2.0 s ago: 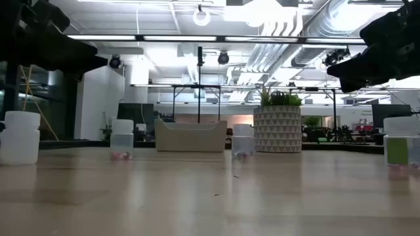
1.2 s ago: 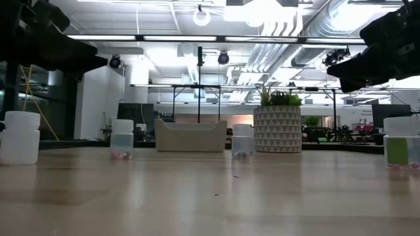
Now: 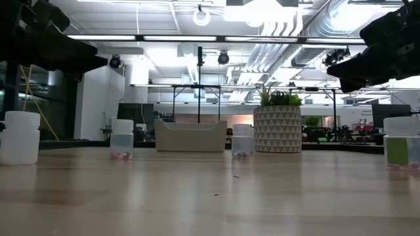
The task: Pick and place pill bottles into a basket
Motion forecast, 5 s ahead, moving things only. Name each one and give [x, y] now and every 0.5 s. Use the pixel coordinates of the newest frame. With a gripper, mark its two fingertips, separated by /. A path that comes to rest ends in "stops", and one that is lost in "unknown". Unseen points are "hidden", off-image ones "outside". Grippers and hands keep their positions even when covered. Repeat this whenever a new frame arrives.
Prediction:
robot's left gripper: [107, 63]/[95, 51] [107, 63]/[95, 51] [106, 63]/[95, 51] [107, 67]/[98, 50] [108, 63]/[100, 46] [109, 68]/[104, 53] stops
robot's right gripper: [330, 71]/[329, 72] [330, 71]/[329, 72] [322, 77]/[322, 77] [318, 65]/[318, 65] [321, 38]/[321, 39] [310, 28]/[309, 35] [264, 29]/[268, 43] [241, 88]/[250, 93] [240, 123]/[252, 123] [240, 133]/[252, 134] [238, 138]/[247, 139]

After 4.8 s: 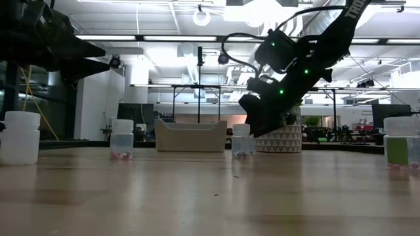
small clear pill bottle: [249, 142] [250, 142] [219, 110] [203, 111] [203, 126] [202, 135] stops
clear pill bottle with white cap: [241, 142] [241, 142] [241, 142] [241, 142] [241, 142] [241, 142] [241, 142] [241, 142] [241, 142] [240, 141] [221, 119]
robot's right gripper: [239, 137]/[250, 137] [239, 137]/[245, 138] [213, 100]/[219, 104] [196, 105]/[202, 107] [193, 124]/[200, 125] [192, 125]/[202, 126] [177, 85]/[184, 89] [229, 105]/[227, 110] [235, 116]/[231, 118] [242, 135]/[237, 136] [208, 108]/[208, 109]

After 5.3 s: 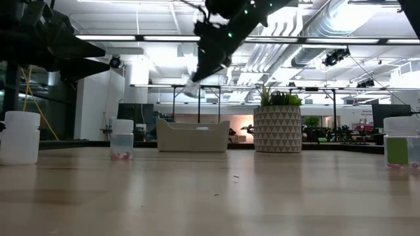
clear pill bottle with white cap: [193, 86] [219, 108] [215, 121] [213, 133] [214, 137] stops
pill bottle with green label: [403, 144] [403, 144] [403, 144] [403, 144] [403, 144] [403, 144] [403, 144] [403, 144] [403, 144] [400, 142] [395, 139]
robot's right gripper: [193, 80]/[196, 80] [216, 102]/[219, 103] [215, 115]/[217, 116] [215, 125]/[216, 125] [215, 126]/[218, 125] [198, 86]/[201, 90] [286, 65]/[281, 75] [356, 71]/[335, 84] outside/[396, 113] outside/[391, 135] [419, 134]/[398, 136]

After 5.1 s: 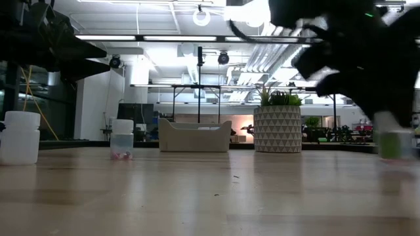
pill bottle with green label: [394, 138] [186, 58] [197, 85] [209, 107] [212, 111] [212, 121] [218, 127] hidden hidden hidden hidden
robot's right gripper: [403, 130]/[386, 132] [190, 51]/[194, 55] [196, 79]/[199, 80] [212, 106]/[214, 107] [213, 107]/[213, 107] [214, 118]/[214, 118] [224, 121]/[223, 120] [223, 120]/[222, 120] [214, 108]/[215, 110] [163, 31]/[164, 35] [194, 56]/[194, 56]

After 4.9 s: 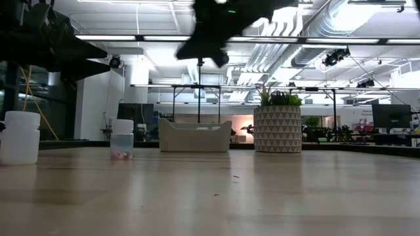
clear pill bottle with pink beads: [122, 140] [122, 140] [122, 140] [122, 140] [122, 140] [122, 140] [122, 140] [122, 140] [141, 125] [172, 107] [175, 119]
robot's left gripper: [110, 69]/[106, 54] [110, 69]/[107, 55] [110, 71]/[109, 58] [110, 69]/[111, 49] [124, 43]/[119, 23] [139, 89]/[132, 77] [134, 118]/[126, 112] [128, 136]/[118, 134] [138, 131]/[132, 129] [181, 86]/[187, 81] [178, 103]/[185, 101]
robot's right gripper: [175, 57]/[175, 57] [276, 27]/[276, 27] [319, 34]/[319, 34] [318, 52]/[318, 52] [317, 56]/[317, 56] [317, 64]/[317, 65] [318, 73]/[317, 73] [318, 73]/[317, 73] [317, 73]/[317, 74] stops

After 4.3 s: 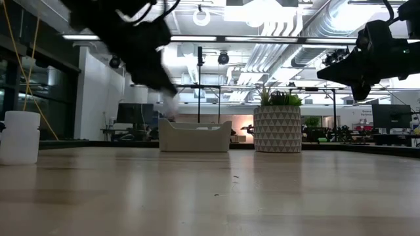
clear pill bottle with pink beads: [171, 102] [174, 114] [177, 126] [180, 138] stops
opaque white pill bottle: [20, 138] [20, 138] [20, 138] [20, 138] [20, 138] [20, 138] [20, 138] [21, 138] [21, 138] [41, 132] [139, 102]
robot's left gripper: [174, 95]/[178, 91] [173, 97]/[180, 94] [179, 120]/[186, 119] [178, 126]/[188, 124] [190, 85]/[196, 71] [121, 63]/[105, 50] [67, 75]/[27, 58] [48, 125]/[7, 121] [49, 133]/[7, 131] [44, 132]/[17, 131] [160, 84]/[160, 81]

